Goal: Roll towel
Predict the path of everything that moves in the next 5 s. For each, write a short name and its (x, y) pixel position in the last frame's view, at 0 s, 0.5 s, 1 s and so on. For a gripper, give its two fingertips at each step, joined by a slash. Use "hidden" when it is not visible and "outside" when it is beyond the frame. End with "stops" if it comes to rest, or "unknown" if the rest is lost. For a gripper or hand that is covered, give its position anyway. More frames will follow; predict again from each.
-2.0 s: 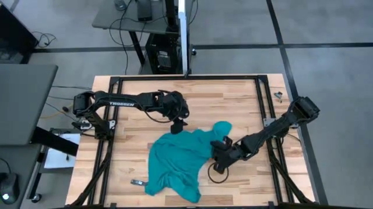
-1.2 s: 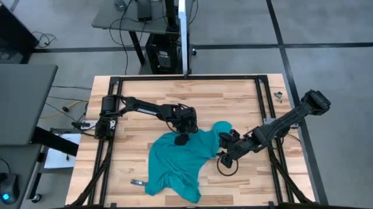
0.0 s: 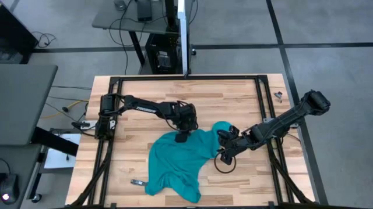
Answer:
teal towel: (182, 158) (182, 158) (183, 155) (182, 145) (180, 138) (180, 138) (181, 138) stops
robot's left gripper: (192, 131)/(191, 135) (188, 131)/(187, 134) (186, 122)/(186, 122) (167, 88)/(167, 88) (162, 93)/(163, 95) (178, 101)/(179, 104) (186, 106)/(187, 109) (179, 85)/(180, 87) (176, 116)/(177, 119) (180, 127)/(182, 130) (180, 128)/(182, 131)
robot's right gripper: (217, 150)/(219, 143) (217, 150)/(220, 142) (217, 148)/(220, 141) (214, 138)/(217, 131) (207, 126)/(211, 119) (191, 134)/(195, 128) (194, 143)/(198, 138) (199, 146)/(203, 141) (204, 113)/(208, 108) (207, 107)/(210, 101) (207, 113)/(207, 112)

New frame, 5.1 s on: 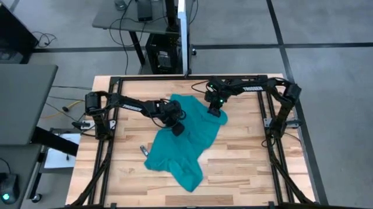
teal towel: (184, 138) (179, 144) (178, 147) (178, 148) (178, 149) (178, 149) (178, 149) (178, 149) (178, 149) (179, 147) (179, 145)
robot's left gripper: (180, 128)/(182, 130) (179, 107)/(181, 110) (176, 101)/(178, 105) (189, 108)/(190, 111) (192, 115)/(193, 119) (196, 115)/(197, 121) (198, 113)/(199, 119) (195, 117)/(196, 123) (195, 118)/(196, 121) (195, 101)/(195, 101) (188, 90)/(188, 90)
robot's right gripper: (207, 113)/(207, 112) (196, 130)/(196, 130) (198, 157)/(198, 154) (200, 133)/(203, 126) (206, 137)/(210, 130) (207, 136)/(212, 129) (208, 136)/(213, 129) (209, 136)/(214, 128) (209, 136)/(214, 129) (209, 132)/(214, 125) (203, 124)/(208, 118)

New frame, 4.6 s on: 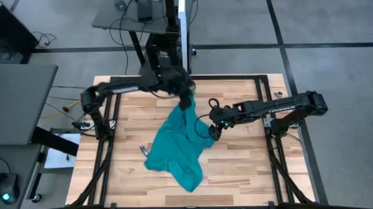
teal towel: (179, 146) (179, 145) (179, 144) (179, 141) (180, 133) (181, 126) (180, 125) (180, 126) (180, 126) (179, 127) (181, 145)
robot's left gripper: (193, 94)/(193, 94) (189, 91)/(189, 91) (188, 92)/(188, 92) (187, 92)/(187, 92) (180, 80)/(180, 80) (169, 68)/(169, 68) (168, 67)/(169, 69) (165, 89)/(167, 93) (160, 127)/(162, 131) (156, 146)/(158, 149) (150, 167)/(153, 170)
robot's right gripper: (208, 129)/(213, 122) (205, 126)/(210, 119) (203, 132)/(204, 122) (201, 126)/(201, 125) (214, 113)/(214, 113) (227, 92)/(227, 92) (232, 81)/(233, 81) (212, 100)/(216, 97) (200, 128)/(204, 123) (198, 132)/(201, 126) (212, 154)/(212, 147)

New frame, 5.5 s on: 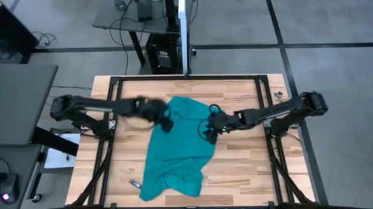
robot's left gripper: (171, 121)/(174, 124) (178, 105)/(180, 107) (169, 91)/(172, 94) (163, 92)/(165, 95) (168, 90)/(169, 94) (168, 92)/(169, 96) (166, 81)/(166, 81) (161, 80)/(162, 83) (163, 101)/(165, 105) (160, 124)/(162, 127) (152, 132)/(154, 135)
robot's right gripper: (203, 133)/(206, 128) (192, 139)/(197, 136) (197, 147)/(202, 143) (197, 146)/(201, 142) (197, 145)/(201, 142) (196, 145)/(201, 142) (196, 145)/(201, 143) (196, 144)/(200, 141) (207, 117)/(211, 113) (209, 115)/(213, 112) (220, 109)/(225, 105)

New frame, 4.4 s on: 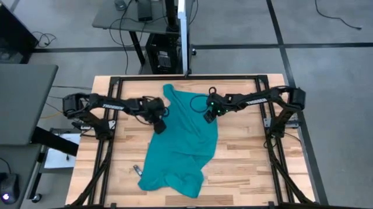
teal towel: (181, 140) (181, 139) (181, 138) (180, 137) (180, 137) (179, 137) (179, 137) (179, 137) (179, 137) (181, 134) (184, 130)
robot's left gripper: (162, 122)/(164, 125) (154, 131)/(157, 134) (159, 121)/(161, 124) (157, 117)/(160, 120) (155, 116)/(158, 119) (161, 134)/(162, 137) (148, 165)/(148, 170) (140, 170)/(140, 176) (156, 133)/(159, 137) (165, 118)/(168, 121) (169, 99)/(171, 102)
robot's right gripper: (208, 115)/(212, 111) (219, 112)/(224, 108) (213, 106)/(217, 103) (207, 137)/(211, 132) (209, 132)/(213, 128) (202, 146)/(203, 141) (201, 167)/(201, 161) (185, 177)/(188, 170) (193, 137)/(198, 133) (198, 122)/(203, 119) (202, 108)/(206, 105)

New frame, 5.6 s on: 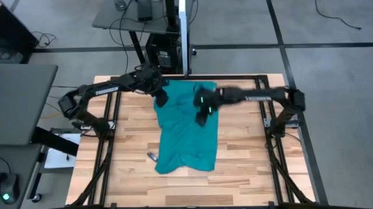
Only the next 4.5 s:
teal towel: (187, 124) (187, 124) (187, 124) (187, 124) (187, 124) (187, 124) (187, 124) (185, 126) (183, 129) (181, 131)
robot's left gripper: (167, 94)/(169, 97) (162, 135)/(162, 139) (166, 155)/(167, 159) (170, 164)/(172, 171) (169, 168)/(169, 169) (169, 169)/(169, 169) (168, 169)/(168, 169) (166, 171)/(166, 171) (153, 177)/(153, 177) (148, 182)/(148, 182)
robot's right gripper: (196, 120)/(198, 116) (202, 167)/(202, 160) (200, 163)/(202, 157) (200, 163)/(202, 158) (200, 161)/(201, 156) (198, 156)/(199, 152) (197, 159)/(197, 156) (197, 163)/(197, 163) (206, 178)/(206, 178) (204, 174)/(204, 174)

